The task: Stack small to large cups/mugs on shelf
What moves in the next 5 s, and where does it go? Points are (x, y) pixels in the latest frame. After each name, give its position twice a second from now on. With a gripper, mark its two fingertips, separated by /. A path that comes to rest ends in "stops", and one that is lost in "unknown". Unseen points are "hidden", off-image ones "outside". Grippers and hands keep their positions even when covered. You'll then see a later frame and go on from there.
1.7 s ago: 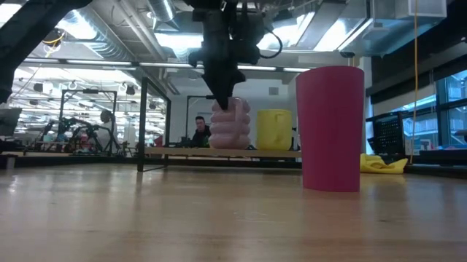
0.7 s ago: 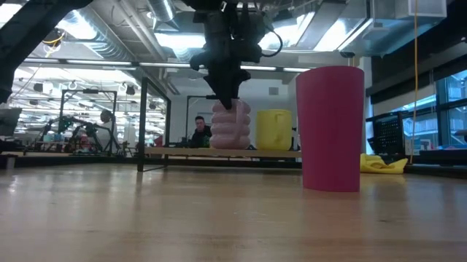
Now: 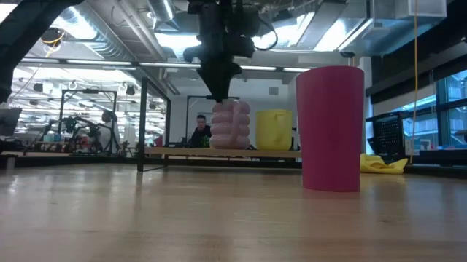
robot's left gripper: (222, 104)/(218, 103) (211, 95)/(211, 95) (206, 105)/(208, 103) (206, 121)/(208, 120) (192, 114)/(194, 114) (190, 37)/(190, 34) (186, 10)/(183, 4) (179, 9)/(175, 2) outside outside (304, 43)/(292, 41)
robot's right gripper: outside outside outside outside outside outside outside (345, 7)/(350, 26) outside outside outside

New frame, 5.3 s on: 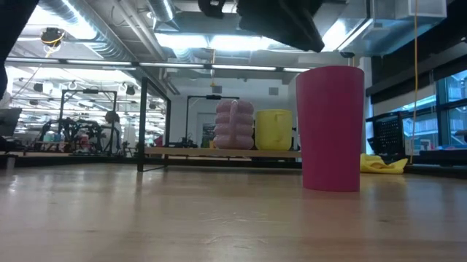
tall magenta cup: (331, 128) (331, 128) (325, 126) (320, 127) (298, 121) (200, 79) (185, 92) (189, 102) (189, 108) (186, 113) (193, 111)
robot's left gripper: (317, 50)/(307, 50) (312, 66)/(302, 67) (299, 86)/(288, 87) (299, 91)/(289, 93) (272, 104)/(271, 104) (194, 60)/(194, 60) (189, 68)/(189, 68) (191, 86)/(191, 86) (189, 91)/(189, 91) (186, 97)/(186, 96) (194, 94)/(194, 94)

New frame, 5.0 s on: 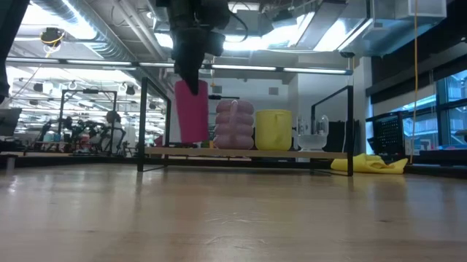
robot's left gripper: (194, 94)/(194, 94) (193, 95)/(193, 94) (191, 95)/(191, 95) (189, 96)/(189, 96) (190, 97)/(190, 96) (191, 97)/(191, 96) (187, 93)/(187, 93) (184, 47)/(185, 46) outside outside outside

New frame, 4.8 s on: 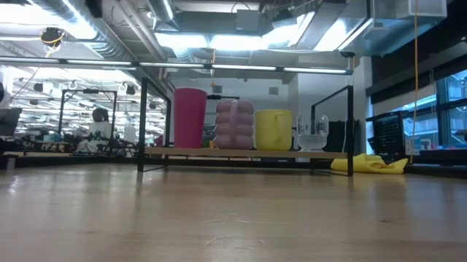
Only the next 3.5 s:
robot's left gripper: outside (118, 14)/(116, 11) (116, 58)/(114, 55) (107, 85)/(104, 83) stops
robot's right gripper: outside outside outside (418, 34)/(392, 51) stops

